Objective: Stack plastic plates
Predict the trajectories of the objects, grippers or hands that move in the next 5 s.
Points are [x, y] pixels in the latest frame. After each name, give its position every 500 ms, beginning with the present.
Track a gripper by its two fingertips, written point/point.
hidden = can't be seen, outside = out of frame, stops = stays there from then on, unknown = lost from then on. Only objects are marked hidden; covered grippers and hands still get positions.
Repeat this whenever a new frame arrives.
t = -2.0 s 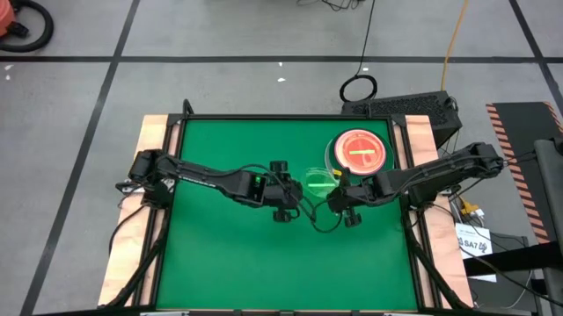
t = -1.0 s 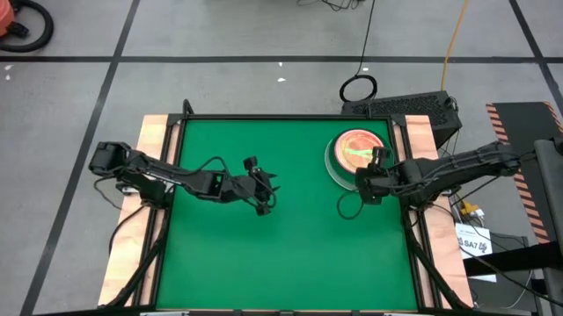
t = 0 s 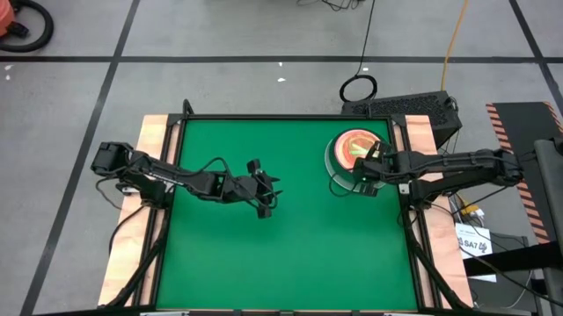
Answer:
robot's left gripper: [280, 181]/[283, 191] [279, 181]/[282, 191] [279, 181]/[281, 192] [279, 182]/[281, 192] [279, 182]/[281, 192] [283, 187]/[284, 195] [285, 196]/[285, 197] [277, 186]/[278, 186] [256, 185]/[256, 185] [242, 183]/[242, 183] [237, 182]/[237, 182]
robot's right gripper: [365, 165]/[365, 165] [366, 163]/[366, 163] [365, 163]/[365, 162] [364, 164]/[365, 162] [354, 165]/[356, 157] [336, 172]/[338, 164] [333, 181]/[333, 180] [331, 187]/[331, 187] [336, 194]/[336, 194] [340, 193]/[340, 193] [346, 201]/[346, 201]

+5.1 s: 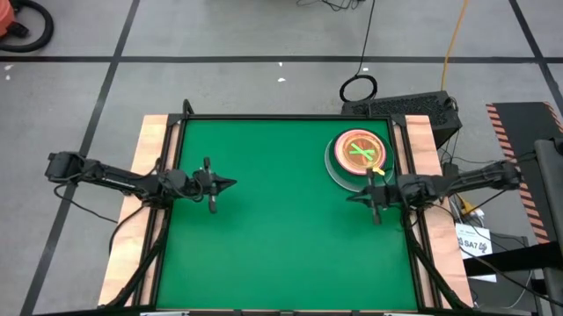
robot's left gripper: [237, 182]/[237, 182] [236, 182]/[236, 182] [232, 182]/[232, 182] [224, 182]/[224, 182] [222, 178]/[222, 178] [222, 177]/[222, 177] [222, 179]/[222, 179] [222, 183]/[222, 184] stops
robot's right gripper: [347, 199]/[347, 199] [353, 192]/[353, 192] [352, 187]/[352, 187] [351, 189]/[351, 189] [353, 186]/[353, 186] stops

